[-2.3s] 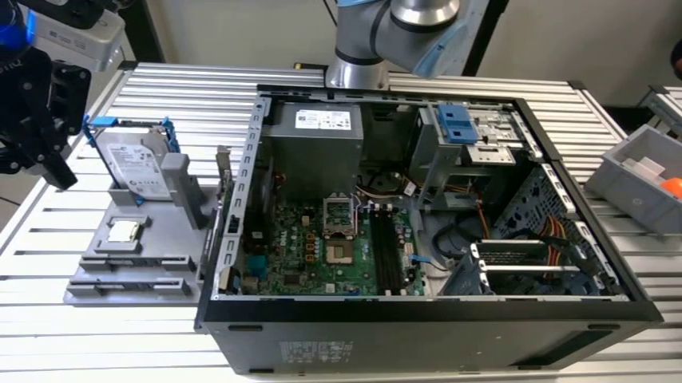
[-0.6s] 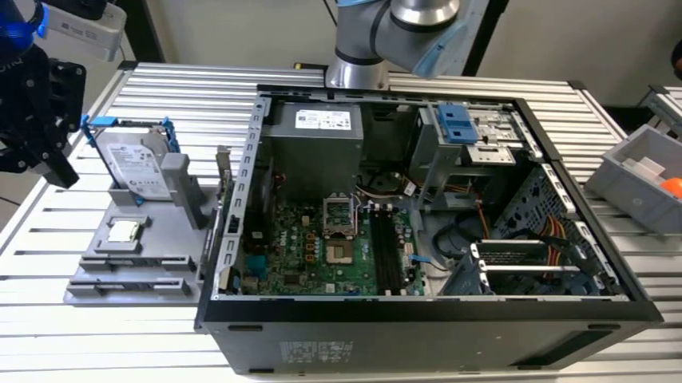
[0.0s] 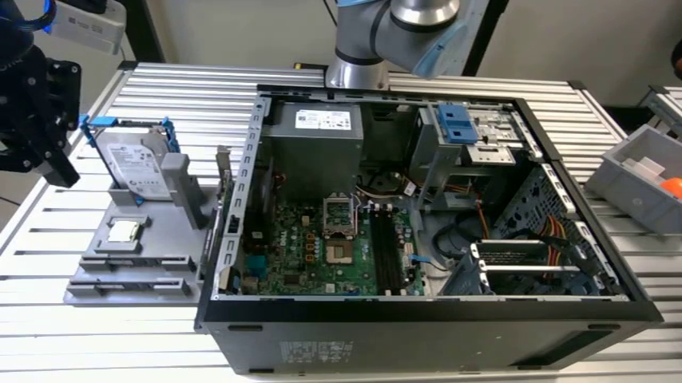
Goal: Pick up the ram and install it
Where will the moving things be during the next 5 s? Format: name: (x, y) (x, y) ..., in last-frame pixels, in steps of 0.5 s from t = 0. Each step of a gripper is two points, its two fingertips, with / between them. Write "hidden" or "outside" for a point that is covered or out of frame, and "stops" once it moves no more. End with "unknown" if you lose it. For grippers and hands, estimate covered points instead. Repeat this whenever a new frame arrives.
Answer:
gripper: (65, 180)/(65, 180) (66, 180)/(66, 180) (66, 180)/(66, 180) (67, 180)/(67, 180) (68, 179)/(68, 179) (69, 178)/(69, 178) (69, 178)/(69, 178) (69, 178)/(69, 178) (69, 178)/(69, 178) (79, 139)/(42, 203) (80, 137)/(41, 205)

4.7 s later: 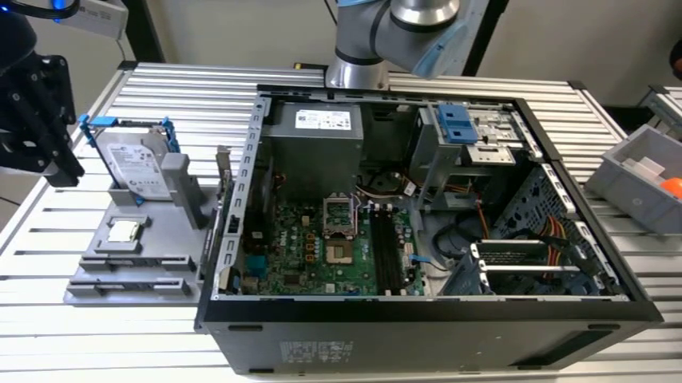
gripper: (80, 137)/(41, 205) (80, 137)/(41, 205) (80, 137)/(41, 205) (80, 137)/(41, 205) (82, 139)/(42, 207) (84, 142)/(44, 210) (86, 145)/(47, 212) (88, 148)/(49, 215) (90, 151)/(52, 218) (92, 154)/(54, 221) (94, 157)/(57, 224)

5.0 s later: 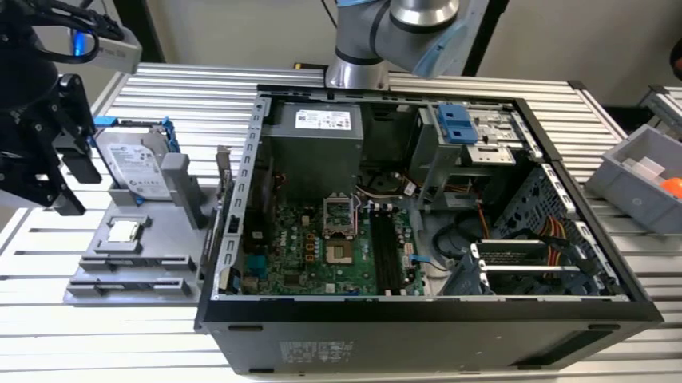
gripper: (94, 157)/(57, 224) (96, 160)/(59, 227) (98, 163)/(61, 229) (100, 165)/(63, 232) (101, 168)/(65, 234) (103, 170)/(67, 236) (105, 173)/(69, 239) (106, 175)/(71, 241) (108, 178)/(73, 243) (109, 180)/(75, 245) (111, 183)/(78, 248)

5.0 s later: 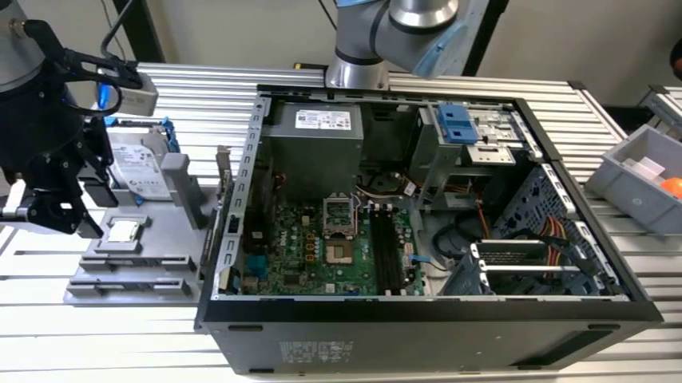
gripper: (111, 183)/(78, 248) (112, 185)/(79, 250) (114, 188)/(82, 252) (115, 190)/(84, 255) (117, 193)/(86, 257) (116, 197)/(85, 262) (117, 201)/(85, 267) (118, 204)/(87, 269) (119, 206)/(89, 271) stops

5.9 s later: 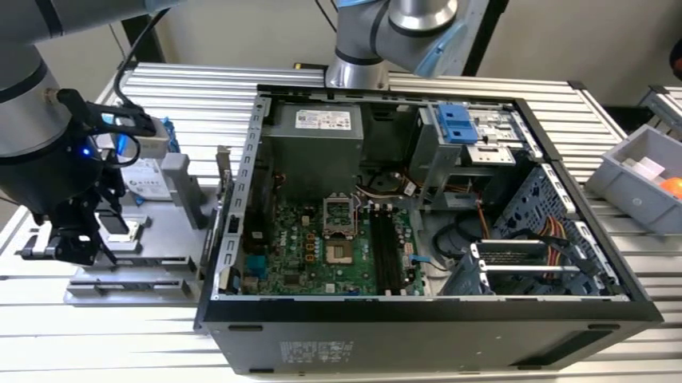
gripper: (121, 211)/(93, 276) (123, 213)/(95, 277) (124, 215)/(96, 279) (125, 217)/(98, 281) (127, 221)/(100, 284) (128, 223)/(101, 287) (128, 226)/(102, 289) (129, 228)/(103, 292) (130, 230)/(104, 294) stops

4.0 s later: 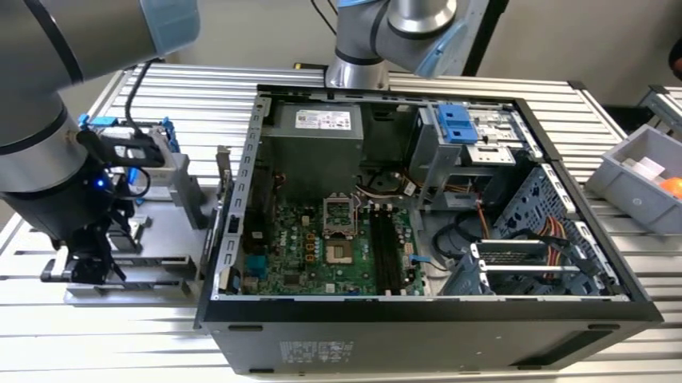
gripper: (130, 230)/(104, 294) (131, 232)/(105, 295) (132, 234)/(106, 297) (133, 236)/(108, 299) (134, 238)/(109, 300) (135, 240)/(110, 302) (135, 242)/(111, 304) (136, 244)/(112, 306) (136, 249)/(112, 312) stops

